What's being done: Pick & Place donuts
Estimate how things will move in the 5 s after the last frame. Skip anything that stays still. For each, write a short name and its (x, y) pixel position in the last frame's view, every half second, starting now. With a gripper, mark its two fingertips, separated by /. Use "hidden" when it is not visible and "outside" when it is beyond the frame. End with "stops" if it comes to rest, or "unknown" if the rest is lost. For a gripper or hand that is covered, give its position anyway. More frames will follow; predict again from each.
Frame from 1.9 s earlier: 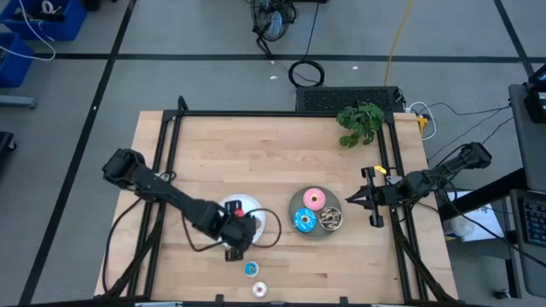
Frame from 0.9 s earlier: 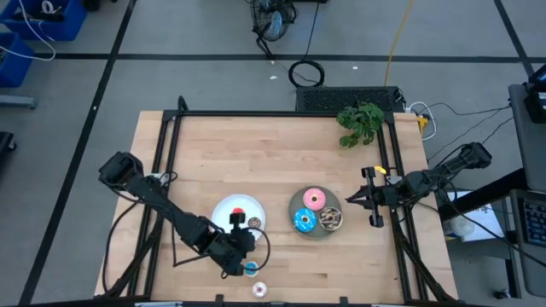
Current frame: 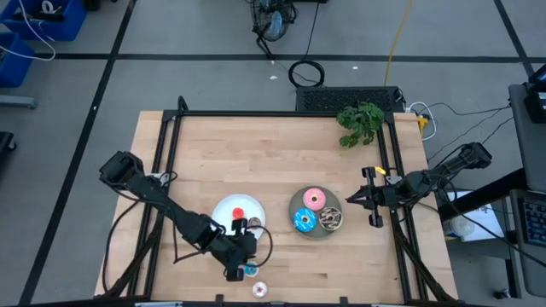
robot's left gripper: (257, 251)/(257, 257) (265, 253)/(264, 257) (273, 263)/(272, 265) (262, 262)/(257, 274) (256, 260)/(253, 272) (255, 261)/(253, 272) (256, 272)/(255, 273) (246, 254)/(245, 254) (219, 231)/(219, 232) (219, 226)/(219, 227) (228, 222)/(228, 222)

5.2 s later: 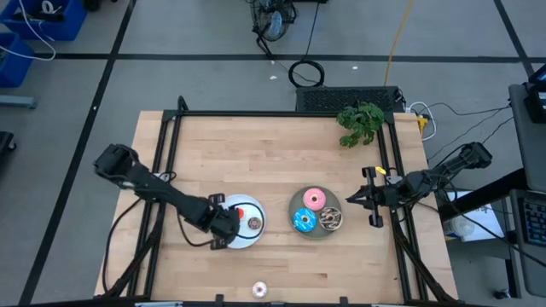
robot's left gripper: (227, 223)/(227, 224) (227, 223)/(227, 228) (224, 217)/(225, 230) (231, 228)/(231, 229) (232, 231)/(232, 231) (232, 229)/(232, 230) (239, 233)/(239, 233) (248, 255)/(248, 255) (259, 274)/(259, 275) (273, 285)/(272, 289) (269, 285)/(268, 291)

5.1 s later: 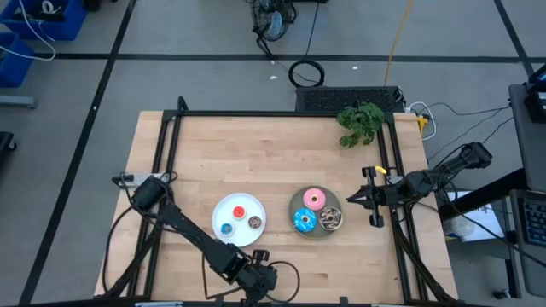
robot's left gripper: (269, 284)/(267, 293) (267, 281)/(263, 296) (262, 278)/(260, 288) (260, 282)/(258, 287) (259, 280)/(259, 281) (249, 252)/(249, 252) (237, 238)/(237, 238) (218, 211)/(218, 212) (225, 216)/(225, 216) (242, 224)/(242, 225) (243, 228)/(243, 229)

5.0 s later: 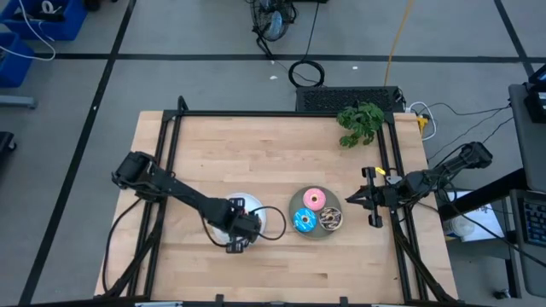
robot's left gripper: (243, 228)/(243, 229) (242, 226)/(241, 233) (245, 221)/(244, 232) (241, 229)/(241, 230) (242, 231)/(242, 231) (240, 229)/(240, 229) (246, 226)/(246, 226) (228, 187)/(228, 187) (221, 181)/(221, 181) (212, 180)/(212, 180) (212, 182)/(212, 182)
robot's right gripper: (346, 200)/(346, 200) (346, 200)/(346, 200) (346, 200)/(346, 200) (346, 200)/(346, 200) (346, 200)/(346, 200) (346, 200)/(346, 200) (346, 200)/(346, 200) (346, 200)/(346, 200) (346, 191)/(346, 191) (344, 188)/(344, 188) (350, 193)/(350, 193)

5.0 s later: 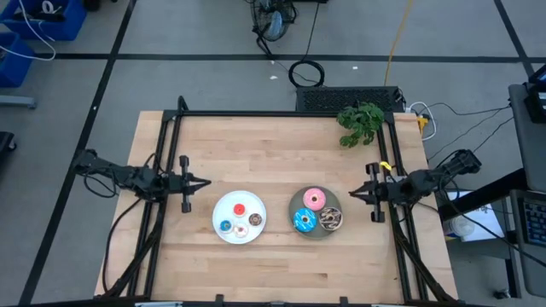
robot's right gripper: (350, 193)/(350, 193) (342, 186)/(342, 186) (341, 178)/(341, 178) stops

